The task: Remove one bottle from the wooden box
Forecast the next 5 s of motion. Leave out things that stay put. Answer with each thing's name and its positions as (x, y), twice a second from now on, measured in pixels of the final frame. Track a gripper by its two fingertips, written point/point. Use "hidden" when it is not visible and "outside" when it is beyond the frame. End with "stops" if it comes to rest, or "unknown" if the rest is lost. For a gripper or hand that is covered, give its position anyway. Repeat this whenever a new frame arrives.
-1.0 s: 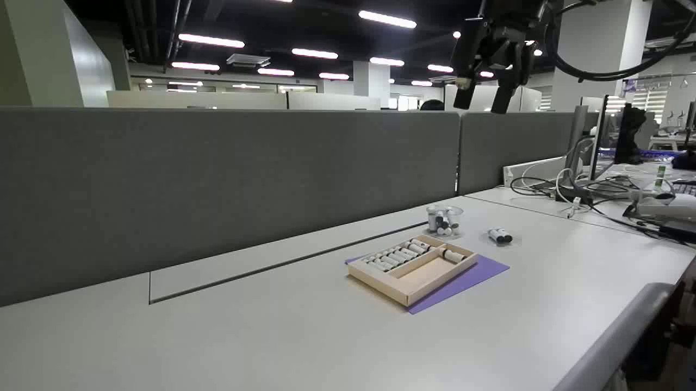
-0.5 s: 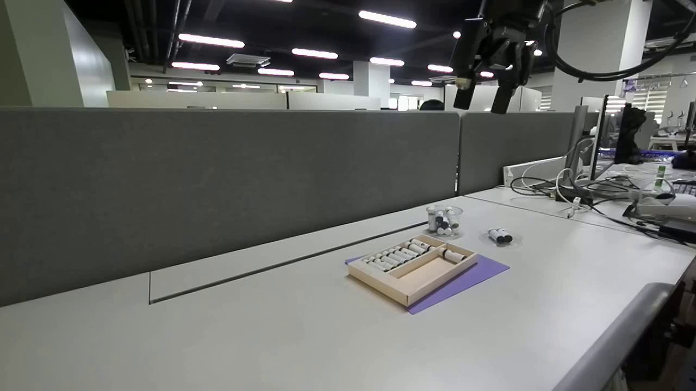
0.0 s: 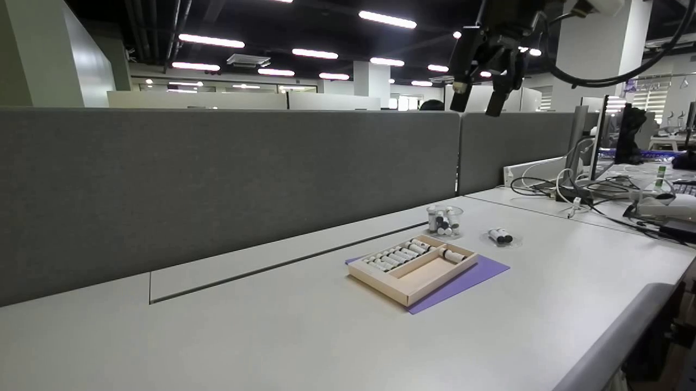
small white bottle with dark cap: (452, 256) (452, 256) (452, 256) (452, 256) (452, 256) (452, 256) (452, 256) (452, 256) (451, 257) (449, 257) (447, 222)
gripper: (489, 114)/(458, 109) (492, 148)/(469, 146) (485, 177)/(463, 185) (481, 178)/(460, 186) (475, 205)/(454, 215) (459, 232)/(440, 242) (459, 247)/(441, 258) (461, 254)/(442, 265) (455, 261)/(443, 267) (459, 263)/(455, 265) (453, 225)/(448, 225)

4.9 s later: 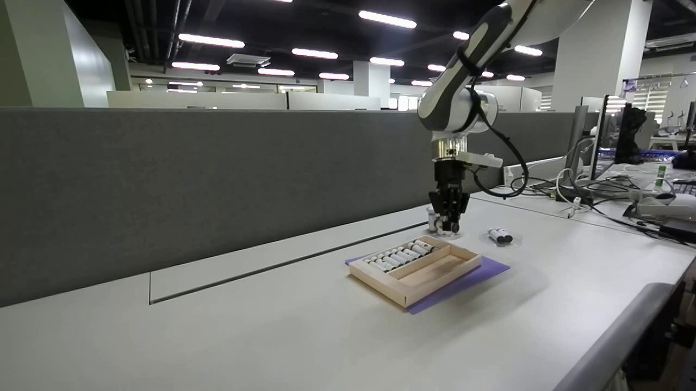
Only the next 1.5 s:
small white bottle with dark cap: (447, 225) (449, 201) (447, 207) (446, 217)
gripper: (453, 230)/(448, 230) (457, 206)/(452, 206) (453, 208)/(448, 208) (452, 202)/(439, 205)

